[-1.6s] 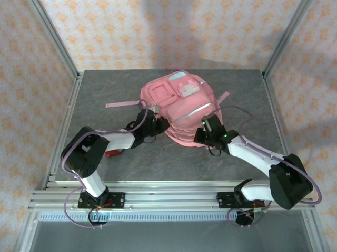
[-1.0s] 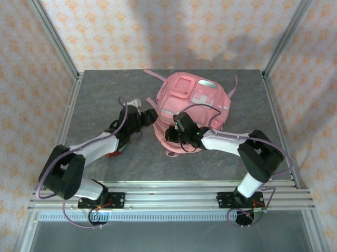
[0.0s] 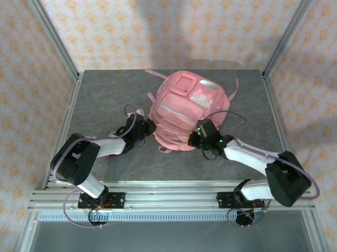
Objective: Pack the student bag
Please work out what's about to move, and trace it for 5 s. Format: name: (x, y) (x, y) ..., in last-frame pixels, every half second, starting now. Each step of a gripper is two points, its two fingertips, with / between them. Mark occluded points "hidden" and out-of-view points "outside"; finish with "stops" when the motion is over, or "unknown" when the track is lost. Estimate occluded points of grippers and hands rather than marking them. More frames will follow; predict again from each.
robot's left gripper: (154, 124)/(154, 124) (149, 109)/(153, 107) (154, 129)/(161, 126) (157, 124)/(159, 124) (156, 119)/(158, 118) (153, 112)/(156, 111) (145, 109)/(151, 106) (152, 123)/(160, 122) (159, 122)/(167, 121) (167, 115)/(176, 116) (174, 115)/(175, 115)
robot's right gripper: (190, 139)/(190, 139) (187, 137)/(187, 137) (171, 137)/(171, 137) (188, 129)/(188, 129) (201, 126)/(201, 126) (198, 129)/(198, 129) (183, 124)/(190, 126) (183, 116)/(190, 120) (186, 115)/(186, 115) (187, 108)/(187, 108) (188, 109)/(188, 109)

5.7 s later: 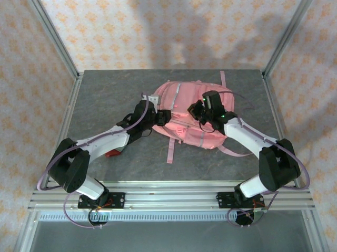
robot's left gripper: (161, 111)/(169, 112) (173, 114)/(182, 115) (174, 113)/(176, 113) (167, 110)/(173, 111) (170, 111)/(170, 111) (178, 123)/(178, 123) (175, 125)/(175, 125) (165, 118)/(165, 118) (177, 134)/(177, 134) (193, 136)/(193, 136) (192, 136)/(192, 136)
robot's right gripper: (189, 109)/(189, 109) (189, 109)/(189, 109) (188, 108)/(188, 108) (186, 96)/(186, 96) (185, 102)/(188, 104) (186, 115)/(191, 121) (189, 121)/(189, 121) (190, 120)/(190, 120) (199, 122)/(199, 122) (204, 114)/(207, 117) (195, 124)/(198, 128)

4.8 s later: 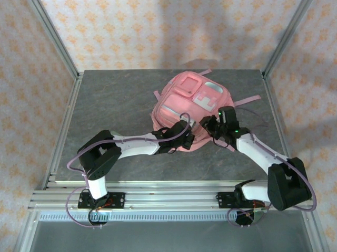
pink backpack: (191, 110) (190, 109) (189, 109) (188, 109) (187, 109) (186, 108) (184, 106) (182, 103) stops
robot's left gripper: (191, 137)/(191, 137) (189, 136)/(189, 136) (163, 124)/(163, 124) (181, 132)/(181, 132) (187, 132)/(187, 132) (184, 132)/(184, 132) (159, 122)/(159, 123) (134, 118)/(146, 118) (110, 141)/(123, 133) (106, 149)/(117, 139) (110, 146)/(115, 141)
robot's right gripper: (201, 122)/(204, 126) (195, 126)/(195, 126) (195, 124)/(195, 124) (206, 113)/(206, 113) (202, 122)/(205, 126) (198, 125)/(198, 125) (196, 122)/(196, 122) (198, 109)/(204, 115) (173, 116)/(180, 118) (165, 124)/(172, 126) (166, 124)/(173, 125)

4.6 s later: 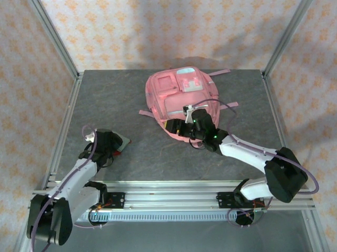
green wallet: (117, 141) (120, 137) (129, 130) (148, 123) (167, 123) (198, 120) (216, 120) (214, 123) (209, 125) hidden hidden
robot's left gripper: (106, 149)/(116, 139) (112, 143)/(115, 140) (120, 130)/(120, 130) (142, 124)/(142, 124) (151, 125)/(154, 124) (159, 116)/(170, 118) (177, 112)/(187, 120) (185, 117)/(186, 118) (186, 111)/(186, 111) (187, 101)/(187, 101) (189, 102)/(189, 102)
robot's right gripper: (166, 124)/(173, 126) (166, 123)/(173, 125) (167, 124)/(174, 126) (163, 125)/(171, 127) (166, 125)/(166, 125) (207, 119)/(208, 119) (222, 123)/(222, 123) (221, 124)/(221, 124) (216, 129)/(216, 129) (204, 122)/(204, 122) (197, 105)/(197, 105)

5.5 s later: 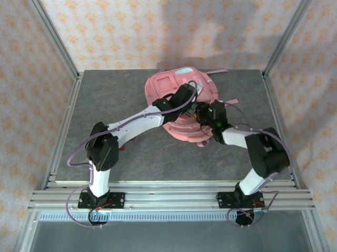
red wallet: (117, 141) (117, 141) (117, 141) (117, 141) (117, 141) (119, 140) (129, 134) (138, 128) (152, 125) (168, 123) (184, 122)
robot's left gripper: (190, 100)/(192, 102) (181, 97)/(190, 101) (165, 115)/(174, 118) (147, 120)/(157, 120) (116, 130)/(128, 124) (106, 146)/(117, 138) (114, 141)/(116, 140) (127, 131)/(127, 131) (143, 132)/(143, 132) (152, 135)/(152, 135) (153, 126)/(160, 125)
robot's right gripper: (192, 104)/(194, 109) (205, 112)/(210, 118) (204, 126)/(205, 127) (193, 119)/(193, 120) (191, 121)/(194, 124) (179, 128)/(184, 129) (180, 131)/(184, 133) (171, 130)/(178, 132) (160, 127)/(166, 129) (158, 127)/(160, 128) (177, 123)/(177, 123)

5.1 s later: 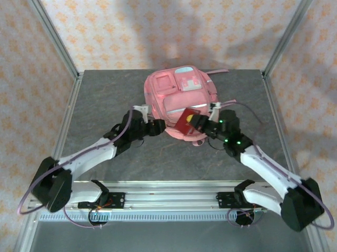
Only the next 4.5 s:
pink backpack: (181, 102) (181, 102) (181, 102) (181, 102) (185, 107) stops
red wallet: (187, 121) (211, 124) (212, 125) (210, 131) (205, 122) (204, 117) (200, 111) stops
robot's left gripper: (156, 123)/(165, 123) (177, 115)/(187, 124) (182, 115)/(182, 115) (183, 105)/(183, 105) (190, 101)/(190, 101) (192, 103)/(192, 103) (194, 105)/(194, 105) stops
robot's right gripper: (188, 118)/(189, 119) (213, 122)/(213, 122) (214, 123)/(214, 123) (212, 128)/(212, 128) (208, 120)/(209, 121) (208, 114)/(208, 115) (197, 105)/(197, 106) (199, 107)/(201, 113) (204, 118)/(204, 119) (195, 110)/(195, 110)

